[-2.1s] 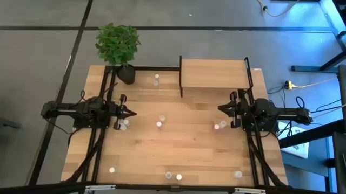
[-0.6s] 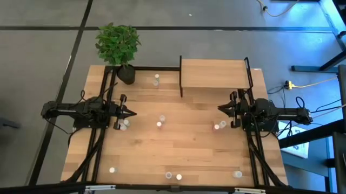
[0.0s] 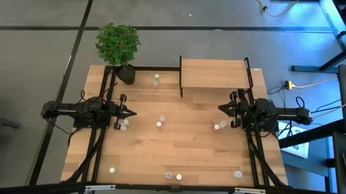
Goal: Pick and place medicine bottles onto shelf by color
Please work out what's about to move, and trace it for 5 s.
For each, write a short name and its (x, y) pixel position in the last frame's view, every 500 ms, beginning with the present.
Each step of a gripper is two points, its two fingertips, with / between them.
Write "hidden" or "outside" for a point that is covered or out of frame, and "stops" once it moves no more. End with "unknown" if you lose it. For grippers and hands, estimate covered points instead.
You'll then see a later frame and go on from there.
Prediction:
robot's left gripper: (137, 115)/(137, 115) (129, 104)/(129, 104) (138, 101)/(138, 101) (140, 104)/(140, 104) (137, 109)/(137, 109) (140, 109)/(140, 109) (141, 107)/(141, 107) (141, 102)/(142, 105) (144, 104)/(146, 107) (146, 111)/(148, 114) (149, 121)/(150, 125)
robot's right gripper: (218, 108)/(218, 106) (218, 108)/(218, 106) (222, 105)/(222, 103) (226, 102)/(226, 100) (217, 103)/(217, 102) (216, 112)/(216, 110) (216, 111)/(216, 110) (216, 111)/(216, 110) (216, 111)/(216, 110) (216, 110)/(216, 108) (215, 107)/(215, 105)

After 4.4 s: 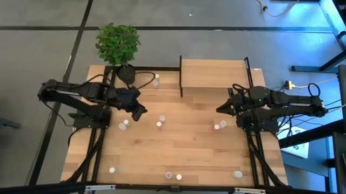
robot's left gripper: (145, 109)/(148, 112) (148, 120)/(149, 124) (152, 121)/(154, 124) (152, 120)/(155, 125) (155, 121)/(158, 129) stops

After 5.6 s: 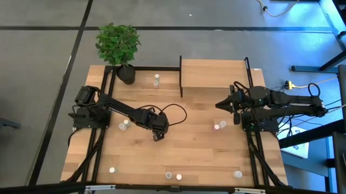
pink bottle with white cap: hidden hidden hidden hidden (165, 105) (168, 98) (173, 94) (179, 95) (183, 95) (183, 96) (184, 98)
robot's left gripper: (159, 123)/(160, 127) (159, 125)/(160, 127) (160, 127)/(161, 129) (159, 125)/(160, 128) (162, 111)/(163, 114) (168, 96)/(169, 99) (178, 91)/(179, 95) (183, 94)/(184, 97) (183, 94)/(184, 97) (183, 94)/(184, 97) (185, 97)/(185, 101)
robot's right gripper: (215, 106)/(215, 105) (215, 107)/(215, 105) (215, 106)/(215, 105) (215, 106)/(215, 105) (215, 106)/(215, 105) (215, 106)/(215, 105) (215, 107)/(215, 105) (215, 106)/(215, 105) (213, 105)/(213, 104) (207, 102)/(207, 96) (197, 104)/(198, 97)

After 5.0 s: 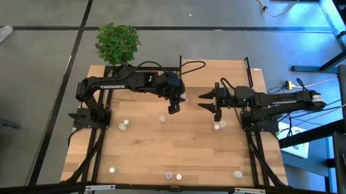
robot's right gripper: (197, 104)/(198, 97) (189, 106)/(190, 99) (185, 107)/(186, 100) (181, 109)/(181, 102) stops

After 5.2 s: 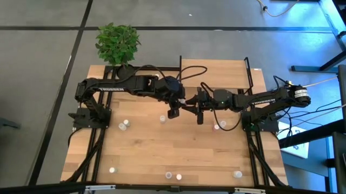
pink bottle with white cap: (183, 103) (183, 103) (194, 93) (206, 86) (219, 78) (228, 76) (229, 79) (229, 82) stops
robot's left gripper: (185, 100)/(185, 106) (181, 95)/(181, 101) (175, 91)/(176, 97) (175, 90)/(176, 96) (175, 90)/(176, 96) (175, 90)/(176, 96) (175, 89)/(176, 95) (174, 82)/(176, 88) (175, 76)/(177, 82) (182, 75)/(184, 80) (192, 75)/(193, 81)
robot's right gripper: (182, 107)/(182, 103) (182, 107)/(182, 103) (192, 94)/(193, 90) (205, 80)/(208, 77) (219, 77)/(222, 75) (226, 75)/(230, 74) (226, 79)/(229, 78) (225, 83)/(228, 81) stops

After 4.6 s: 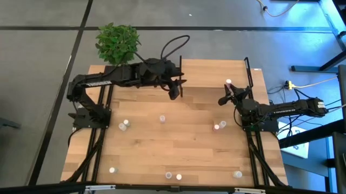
pink bottle with white cap: (228, 84) (228, 84) (227, 84) (225, 85) (223, 87) (225, 85) (227, 84) (229, 84) (230, 85) (230, 93) (230, 104)
robot's left gripper: (185, 75)/(187, 80) (193, 72)/(194, 78) (208, 66)/(209, 72) (215, 75)/(215, 81) (215, 82)/(215, 87) stops
robot's right gripper: (225, 84)/(229, 83) (225, 84)/(229, 83) (224, 84)/(228, 83) (223, 85)/(226, 84) (219, 88)/(222, 86) (223, 85)/(226, 83) (225, 84)/(229, 83) (226, 84)/(229, 83) stops

